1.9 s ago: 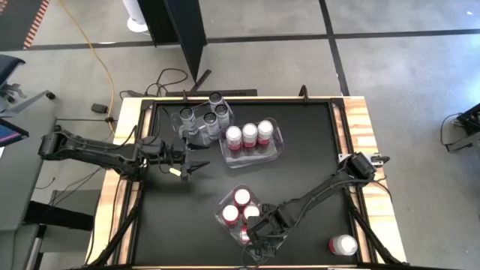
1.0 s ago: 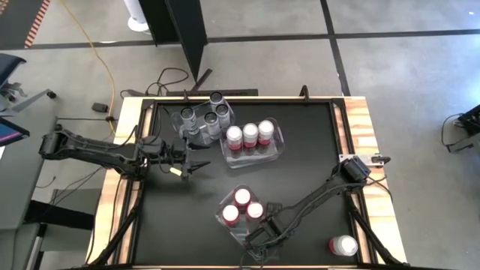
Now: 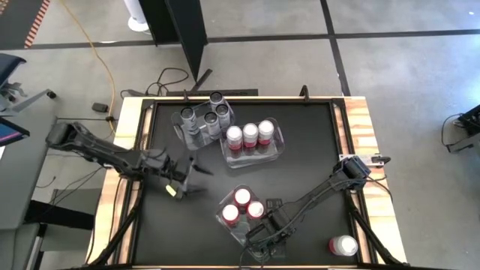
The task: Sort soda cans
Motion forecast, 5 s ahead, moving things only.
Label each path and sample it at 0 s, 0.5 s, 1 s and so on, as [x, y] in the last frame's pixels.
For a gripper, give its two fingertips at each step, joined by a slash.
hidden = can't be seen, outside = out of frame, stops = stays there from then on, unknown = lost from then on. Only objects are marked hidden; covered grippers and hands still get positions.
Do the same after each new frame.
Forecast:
red can with white top: [256, 230] [257, 230] [257, 230] hidden hidden hidden [265, 230] hidden hidden hidden hidden
robot's left gripper: [213, 175]/[207, 190] [237, 209]/[232, 225] [249, 221]/[245, 238] [250, 226]/[246, 244] [252, 220]/[248, 240] [261, 226]/[257, 245] [262, 226]/[257, 246] [262, 226]/[258, 245] [263, 225]/[260, 244] [264, 224]/[261, 242] [263, 221]/[262, 236]
robot's right gripper: [274, 235]/[273, 222] [274, 236]/[273, 222] [274, 238]/[272, 224] [273, 238]/[272, 225] [273, 238]/[272, 224] [275, 239]/[274, 225] [276, 241]/[274, 227] [275, 241]/[273, 228] [274, 238]/[272, 229] stops

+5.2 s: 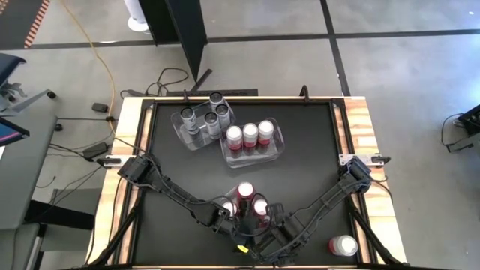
robot's left gripper: [262, 223]/[261, 233] [262, 224]/[261, 232] [261, 225]/[261, 233] [261, 225]/[261, 233] [261, 225]/[261, 233] [257, 223]/[256, 235] [256, 222]/[254, 236] [258, 223]/[255, 238] [251, 214]/[251, 214] [220, 178]/[220, 178] [205, 177]/[205, 177]
robot's right gripper: [273, 237]/[272, 233] [273, 238]/[271, 233] [280, 233]/[279, 229] [276, 234]/[275, 230] [267, 230]/[267, 226] [268, 231]/[267, 224] [284, 247]/[283, 230] [275, 260]/[275, 242] [254, 243]/[254, 242] [219, 260]/[218, 260] [280, 204]/[280, 204]

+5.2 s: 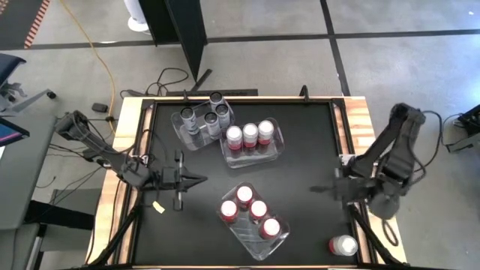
white and pink can: [343, 245] [343, 245] [343, 245] [342, 244] [338, 240] [335, 238] [334, 237] [333, 236] [315, 215] [286, 180] [262, 154]
robot's left gripper: [206, 179]/[206, 179] [212, 181]/[212, 181] [225, 176]/[225, 176] [234, 184]/[234, 184] [234, 185]/[234, 185] [234, 186]/[234, 186] [233, 188]/[233, 188] [232, 191]/[232, 191] [232, 191]/[232, 191] [228, 183]/[228, 184] [216, 166]/[216, 175]
robot's right gripper: [308, 191]/[308, 191] [346, 215]/[345, 215] [364, 247]/[358, 228] [356, 255]/[348, 232] [350, 248]/[343, 225] [347, 247]/[340, 224] [338, 248]/[332, 225] [333, 246]/[329, 228] [325, 237]/[322, 219] [295, 205]/[293, 186] [264, 156]/[266, 140]

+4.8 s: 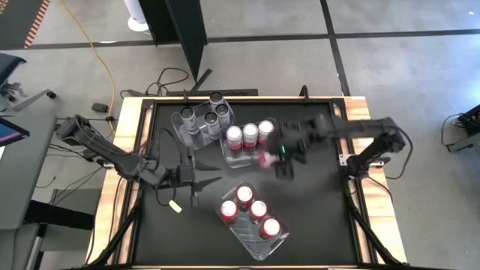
white and pink can: [269, 159] [253, 146] [251, 142] [257, 144] [264, 145] [269, 146] stops
robot's left gripper: [221, 171]/[222, 178] [209, 156]/[210, 165] [201, 149]/[201, 157] [201, 148]/[201, 156] [201, 148]/[201, 156] [201, 148]/[201, 156] [201, 148]/[201, 156] [201, 148]/[201, 156] [201, 146]/[201, 154] [188, 141]/[190, 143] [169, 143]/[169, 143]
robot's right gripper: [271, 167]/[272, 150] [257, 153]/[259, 138] [256, 147]/[259, 133] [259, 152]/[262, 138] [266, 149]/[271, 136] [266, 149]/[271, 136] [265, 151]/[272, 135] [264, 149]/[271, 133] [265, 144]/[272, 126] [264, 148]/[271, 131] [266, 146]/[266, 144]

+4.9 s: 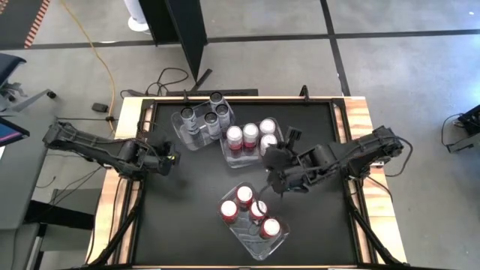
clear plastic bin: [203, 124] [203, 124] [203, 124] [203, 124] [203, 124] [206, 123] [209, 121] [213, 119] [221, 117] [228, 116] [230, 115]
silver can: [189, 121] [189, 121] [189, 121] [189, 121] [189, 121] [192, 119] [196, 116] [200, 114] [208, 111] [215, 108] [217, 108]
silver can: [212, 125] [212, 125] [212, 125] [212, 125] [212, 125] [215, 124] [219, 122] [222, 120] [229, 118] [235, 118] [237, 118]
silver can: [223, 117] [223, 117] [223, 117] [223, 117] [223, 117] [226, 115] [230, 113] [233, 111] [240, 111] [247, 112] [250, 112]
silver can: [217, 104] [217, 104] [217, 104] [217, 104] [217, 104] [220, 103] [224, 101] [229, 99] [237, 99] [245, 99] [247, 99]
robot's left gripper: [173, 143]/[173, 143] [170, 145]/[170, 145] [171, 148]/[171, 148] [179, 143]/[179, 143] [183, 141]/[183, 141] [184, 140]/[184, 140] [185, 136]/[185, 136] [193, 134]/[193, 134] [199, 130]/[199, 130] [206, 126]/[206, 126] [207, 124]/[207, 124]
robot's right gripper: [266, 147]/[268, 142] [266, 147]/[266, 147] [279, 145]/[279, 144] [287, 145]/[287, 145] [298, 146]/[298, 146] [300, 146]/[300, 146] [301, 146]/[301, 146] [301, 146]/[301, 146] [301, 146]/[301, 146] [300, 145]/[300, 145] [292, 142]/[292, 142]

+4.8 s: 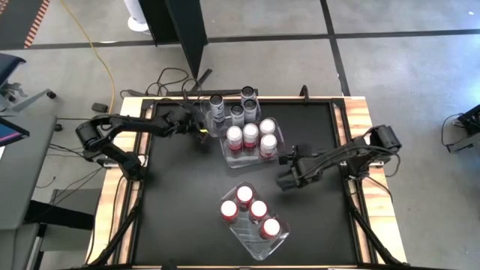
white and pink can: [269, 146] [269, 146] [264, 146] [260, 147] [257, 148] [254, 149] stops
white and pink can: [234, 138] [234, 138] [231, 138] [227, 138] [224, 138] stops
white and pink can: [251, 136] [251, 136] [247, 136] [243, 137] [240, 137] stops
white and pink can: [266, 131] [266, 131] [263, 132] [260, 132] [257, 133] [255, 134] stops
clear plastic bin: [252, 144] [252, 144] [248, 145] [243, 146] [240, 146] [238, 146] stops
robot's right gripper: [298, 143]/[298, 143] [285, 139]/[285, 139] [279, 138]/[279, 138] [274, 138]/[274, 138] [270, 137]/[270, 137] [267, 137]/[267, 137] [265, 137]/[265, 137] [264, 137]/[264, 137] [263, 138]/[263, 138] [262, 137]/[262, 137] [266, 137]/[266, 137]

